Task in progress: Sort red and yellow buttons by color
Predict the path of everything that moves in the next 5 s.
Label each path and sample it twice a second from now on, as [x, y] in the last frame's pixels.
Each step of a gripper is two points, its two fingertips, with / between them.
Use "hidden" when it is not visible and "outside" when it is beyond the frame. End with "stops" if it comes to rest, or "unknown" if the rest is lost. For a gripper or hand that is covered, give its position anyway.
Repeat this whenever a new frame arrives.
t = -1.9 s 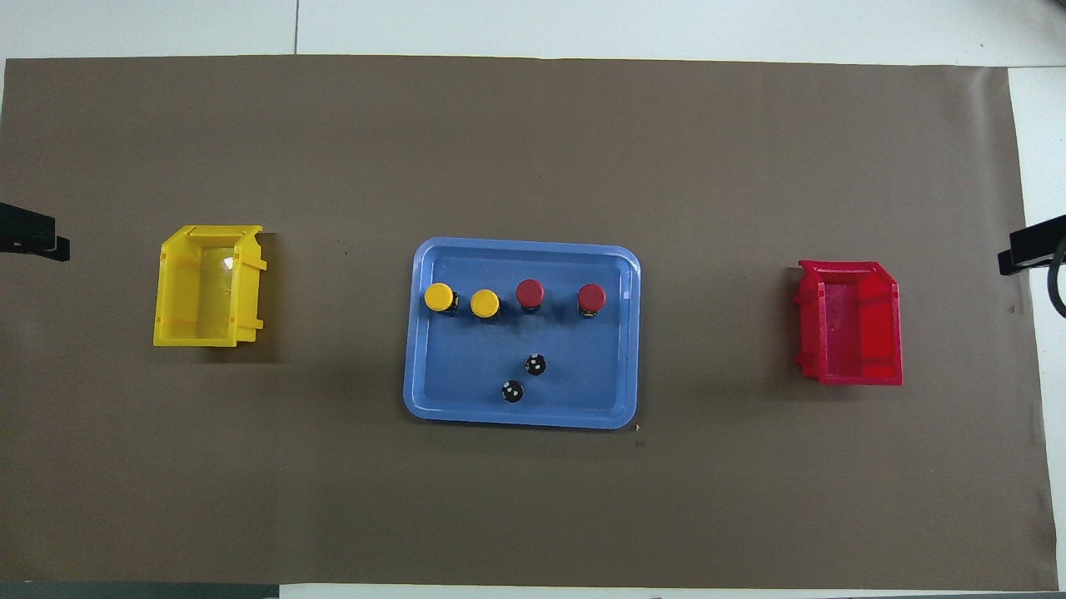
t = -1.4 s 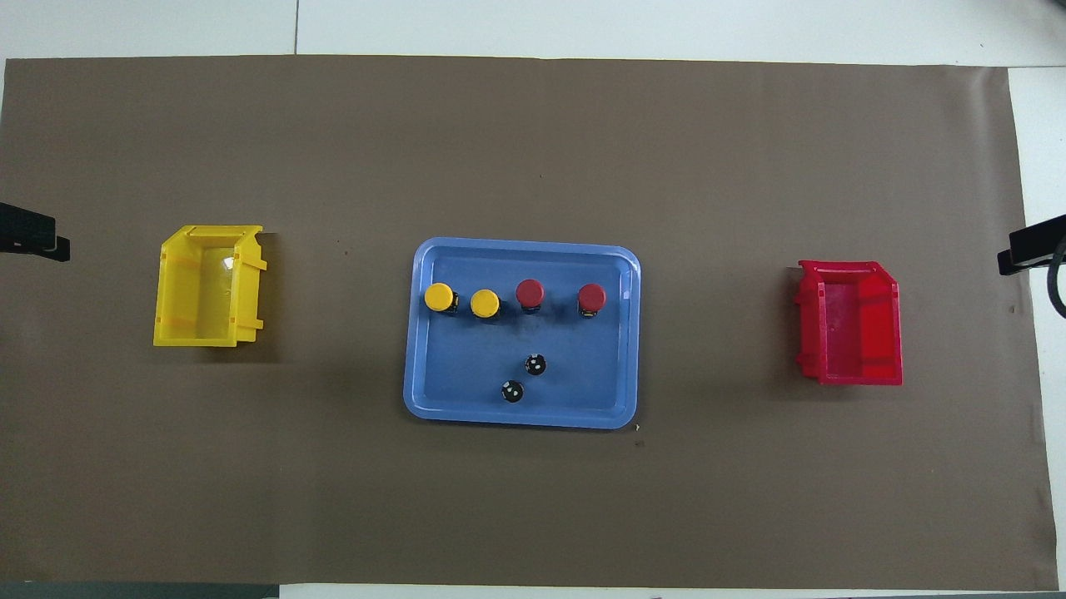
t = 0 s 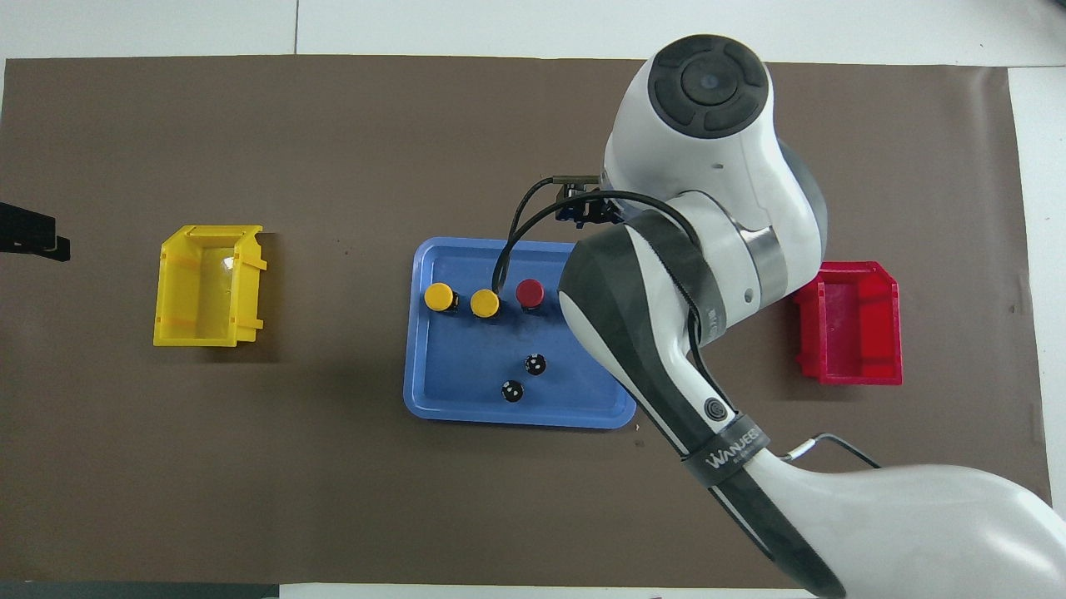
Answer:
red push button: hidden hidden [591, 299] hidden hidden [775, 305] [889, 335] [862, 342] [853, 344] stops
robot's left gripper: [56, 249]/outside [56, 249]/outside [56, 249]/outside [60, 249]/outside [59, 266]/outside [58, 266]/outside [57, 266]/outside [98, 254]/[12, 253] [399, 286]/[331, 297] [443, 289]/[392, 299] [449, 289]/[399, 299]
robot's right gripper: [656, 224]/[583, 220] [627, 265]/[564, 261] [617, 287]/[560, 285] [609, 296]/[569, 296] [606, 284]/[579, 283] [824, 270]/[792, 272] [914, 333]/[885, 336] [881, 335]/[854, 339] [869, 340]/[843, 343] [871, 340]/[836, 345] [901, 323]/[861, 330]

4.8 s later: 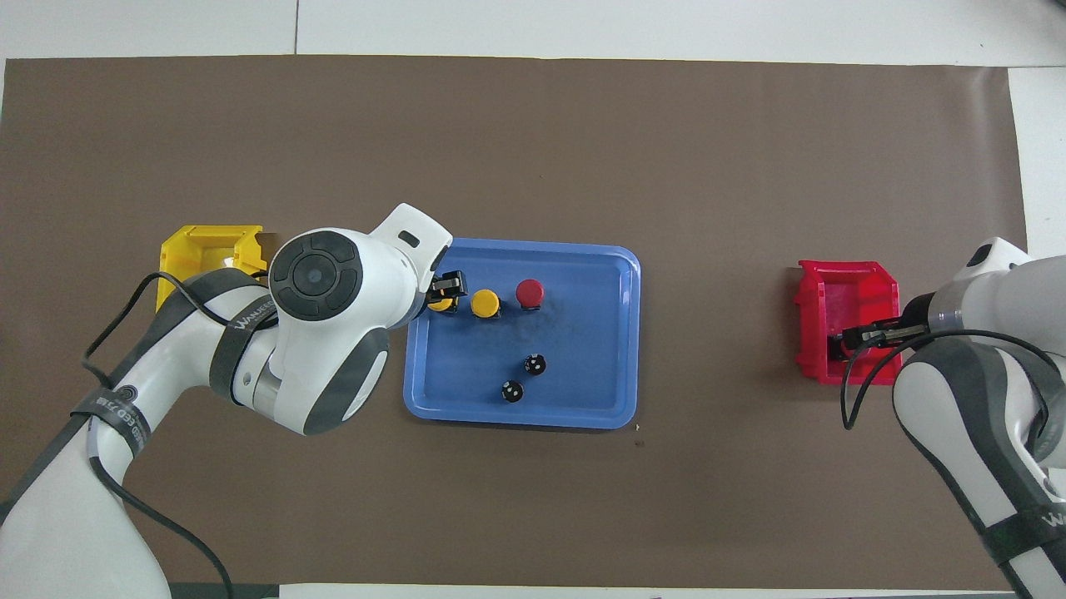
yellow push button: [440, 298] [440, 298] [440, 298] [421, 292] [359, 272] [198, 264] [179, 290] [196, 305] [202, 311] stops
robot's left gripper: [446, 287]/[395, 297] [456, 292]/[406, 301] [453, 291]/[410, 300] [456, 296]/[416, 304] [397, 268]/[366, 275] [189, 250]/[156, 257] [178, 282]/[148, 289] [204, 301]/[177, 307] [210, 297]/[164, 306] [179, 270]/[123, 282] [328, 253]/[258, 272]
robot's right gripper: [885, 332]/[847, 338] [938, 300]/[890, 309] [905, 288]/[849, 297] [923, 275]/[844, 284] [913, 275]/[833, 279] [731, 252]/[654, 246] [595, 252]/[527, 247] [564, 263]/[504, 260] [558, 272]/[512, 270] [558, 279]/[514, 278] [551, 284]/[512, 284]

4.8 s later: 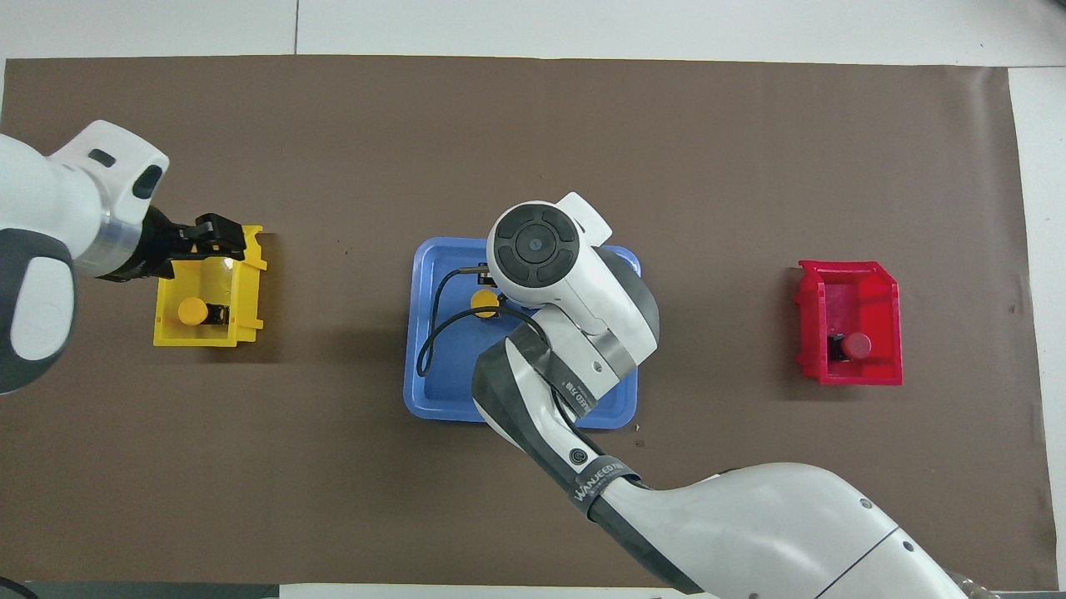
red push button: hidden hidden hidden [719, 253] [877, 274] [862, 290] [852, 303] stops
yellow push button: [485, 304] [485, 304] [485, 304] [485, 304] hidden hidden [441, 275] [307, 238] [155, 199] [156, 211] [176, 243]
robot's left gripper: [267, 249]/[199, 268] [341, 252]/[271, 271] [339, 251]/[270, 271] [445, 265]/[382, 283] [518, 300]/[459, 315] [507, 296]/[467, 307] [475, 279]/[449, 287] [264, 190]/[233, 203] [158, 185]/[126, 195] [165, 193]/[134, 201] [185, 235]/[157, 241]
robot's right gripper: [554, 283]/[512, 282] [549, 286]/[516, 286] [548, 283]/[521, 282] [752, 234]/[719, 238] [909, 256]/[879, 261] [877, 277]/[849, 281] [866, 291]/[839, 295] [860, 299]/[834, 303] [869, 298]/[832, 304] [901, 274]/[856, 282] [992, 260]/[912, 272]

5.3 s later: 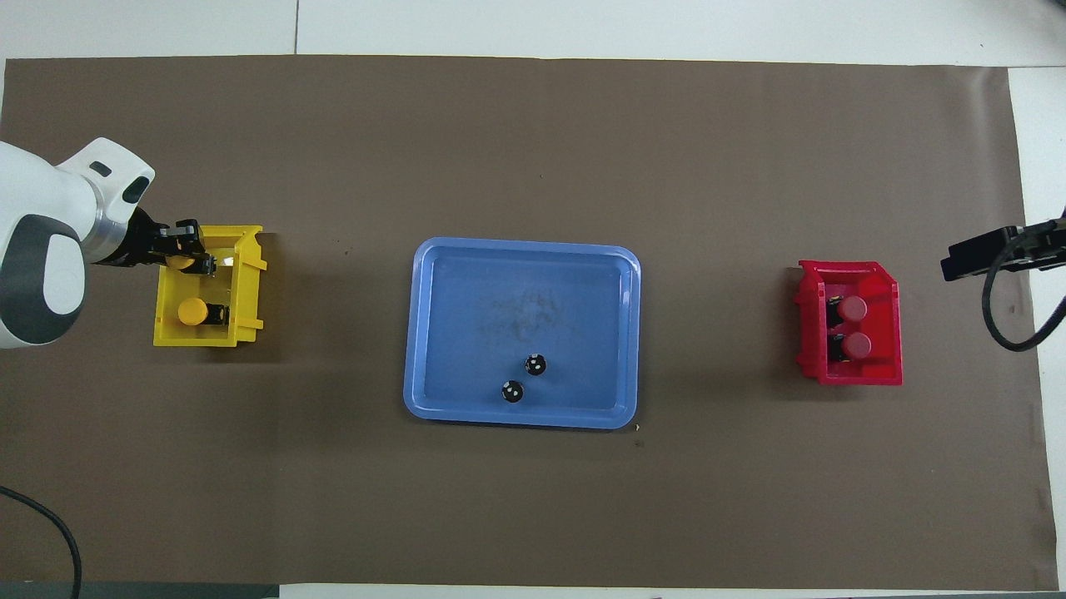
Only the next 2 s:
robot's left gripper: [195, 249]/[168, 255] [212, 261]/[186, 266] [216, 256]/[173, 264] [175, 225]/[120, 235] [126, 225]/[40, 238]
robot's right gripper: [1041, 258]/[952, 268] outside/[996, 262] outside/[1000, 274] stops

